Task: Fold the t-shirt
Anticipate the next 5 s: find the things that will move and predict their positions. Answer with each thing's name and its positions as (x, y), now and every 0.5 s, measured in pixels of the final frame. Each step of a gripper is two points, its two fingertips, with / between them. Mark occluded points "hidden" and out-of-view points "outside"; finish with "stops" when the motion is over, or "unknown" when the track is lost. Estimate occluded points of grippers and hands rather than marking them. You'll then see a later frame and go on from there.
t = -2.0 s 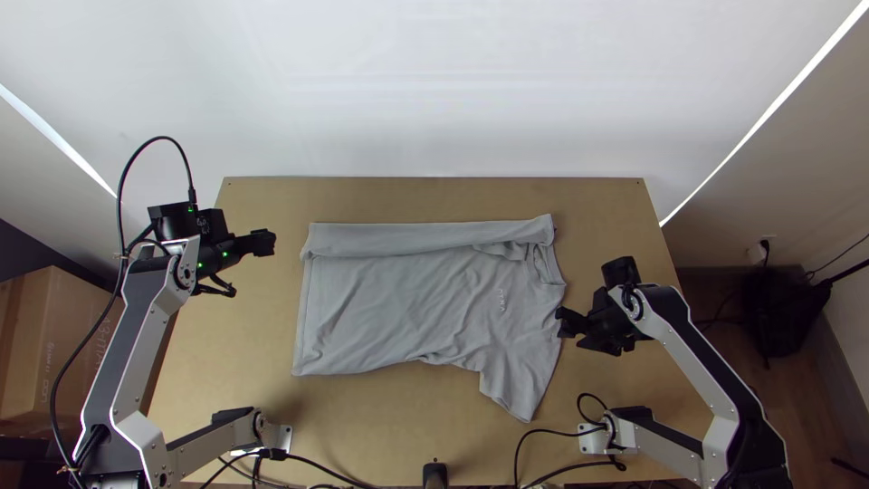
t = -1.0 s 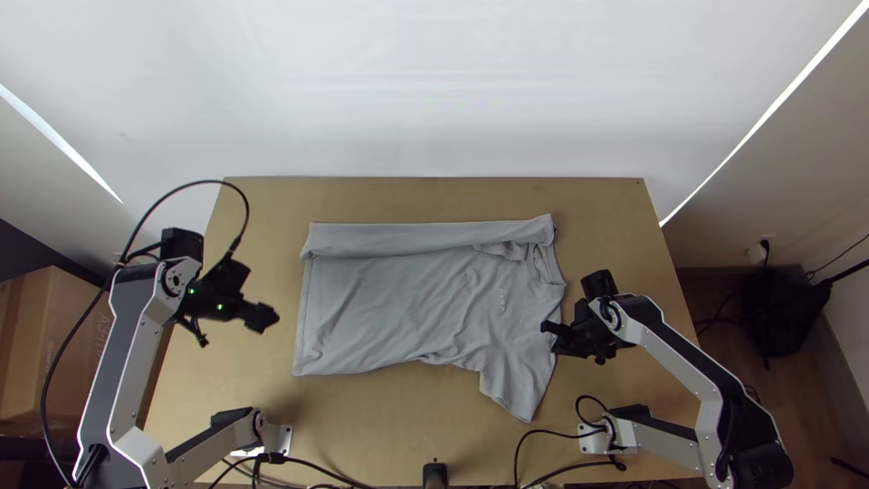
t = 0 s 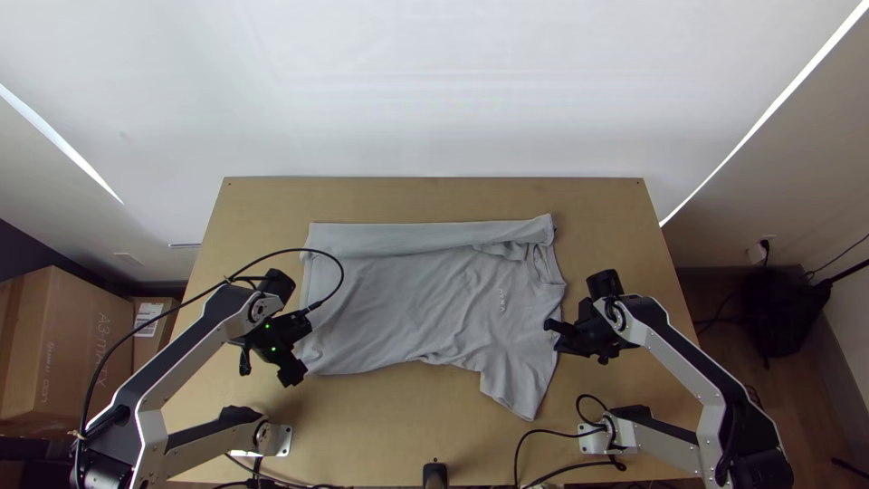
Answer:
grey t-shirt: (437, 302) (437, 302) (440, 300) (441, 296) (439, 281) (436, 265) (433, 257) stops
robot's left gripper: (285, 359)/(304, 387) (291, 368)/(310, 396) (298, 356)/(319, 379) (292, 324)/(317, 345) (290, 283)/(320, 298) (293, 257)/(324, 267) (293, 236)/(324, 242) (300, 233)/(330, 237) (300, 241)/(329, 243) (285, 244)/(311, 240) (296, 258)/(317, 250)
robot's right gripper: (538, 341)/(570, 354) (539, 340)/(571, 353) (552, 335)/(584, 349) (554, 324)/(589, 334) (549, 292)/(583, 299) (537, 248)/(570, 256) (526, 218)/(557, 226) (520, 211)/(550, 219) (525, 209)/(554, 217) (549, 175)/(576, 193) (557, 159)/(566, 189)

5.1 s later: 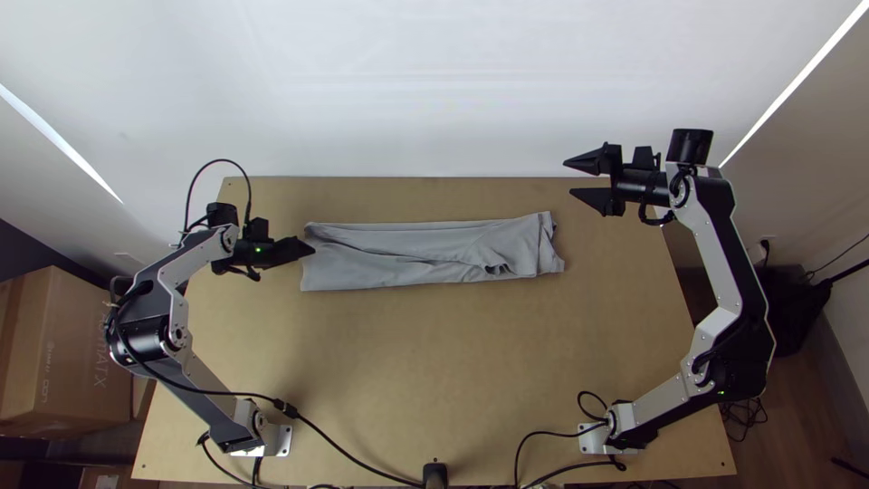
grey t-shirt: (432, 253) (406, 253) (379, 253) (362, 252) (382, 249) (402, 245) (420, 246) stops
robot's left gripper: (300, 260)/(320, 252) (332, 255)/(355, 251) (297, 257)/(320, 248) (247, 246)/(272, 235) (312, 205)/(341, 202) (383, 210)/(413, 214) (423, 223)/(454, 228) (462, 235)/(491, 246) (396, 148)/(433, 154) (304, 147)/(348, 152) (241, 192)/(284, 189)
robot's right gripper: (559, 158)/(567, 189) (557, 150)/(565, 181) (553, 160)/(565, 188) (539, 201)/(563, 219) (537, 209)/(561, 226) (539, 212)/(563, 230) (546, 215)/(571, 232) (539, 233)/(565, 249) (502, 233)/(529, 244) (462, 232)/(489, 239) (448, 234)/(473, 240)

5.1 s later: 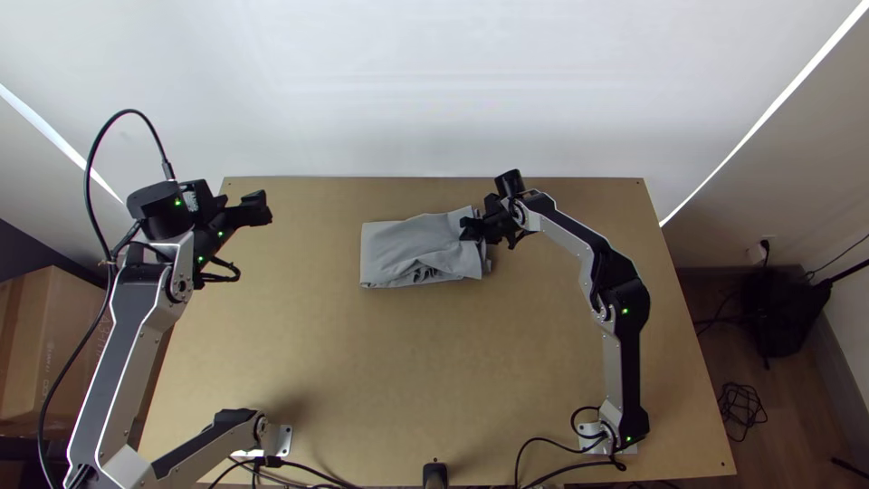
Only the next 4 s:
grey t-shirt: (425, 249) (471, 230) (558, 225) (599, 224) stops
robot's left gripper: (233, 197)/(276, 193) (223, 213)/(264, 206) (224, 213)/(264, 205) (225, 215)/(263, 207) (211, 216)/(250, 208) (195, 245)/(237, 238) (209, 277)/(252, 274) (229, 292)/(269, 291) (230, 298)/(269, 295)
robot's right gripper: (448, 235)/(474, 241) (500, 217)/(523, 229) (599, 214)/(616, 235) (657, 216)/(678, 239) (679, 168)/(715, 188) (690, 214)/(740, 230) (674, 270)/(727, 284) (643, 288)/(684, 304) (635, 293)/(674, 309)

